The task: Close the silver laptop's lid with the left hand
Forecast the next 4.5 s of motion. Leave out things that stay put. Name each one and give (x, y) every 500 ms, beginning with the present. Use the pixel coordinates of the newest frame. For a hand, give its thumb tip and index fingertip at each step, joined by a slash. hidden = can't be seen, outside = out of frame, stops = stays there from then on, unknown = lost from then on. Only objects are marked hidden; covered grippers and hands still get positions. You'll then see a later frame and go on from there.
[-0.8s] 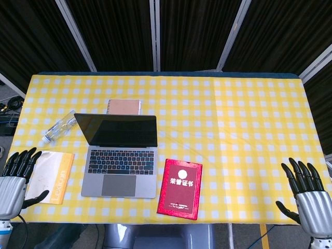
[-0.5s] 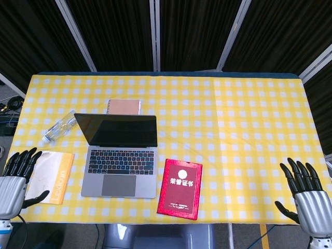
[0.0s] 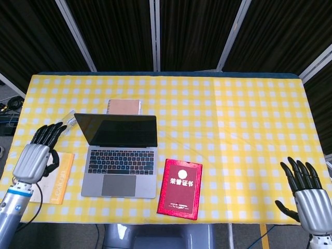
silver laptop: (119, 156) (119, 156) (119, 156) (119, 159) (120, 166) (121, 174) stops
left robot hand: (53, 150)/(66, 126) (84, 128)/(97, 109) (98, 120)/(111, 110) (100, 124)/(112, 120) (101, 136)/(113, 133) (104, 153)/(115, 151) (109, 168)/(120, 169) (115, 178)/(126, 182) (118, 180)/(128, 182) (120, 181)/(131, 183)
right robot hand: (276, 201)/(281, 163) (277, 198)/(283, 160) (278, 197)/(284, 158) (278, 197)/(284, 158) (278, 197)/(284, 159) (278, 198)/(284, 159) (279, 198)/(286, 159) (280, 198)/(287, 159) (281, 198)/(289, 159) (282, 198)/(290, 159)

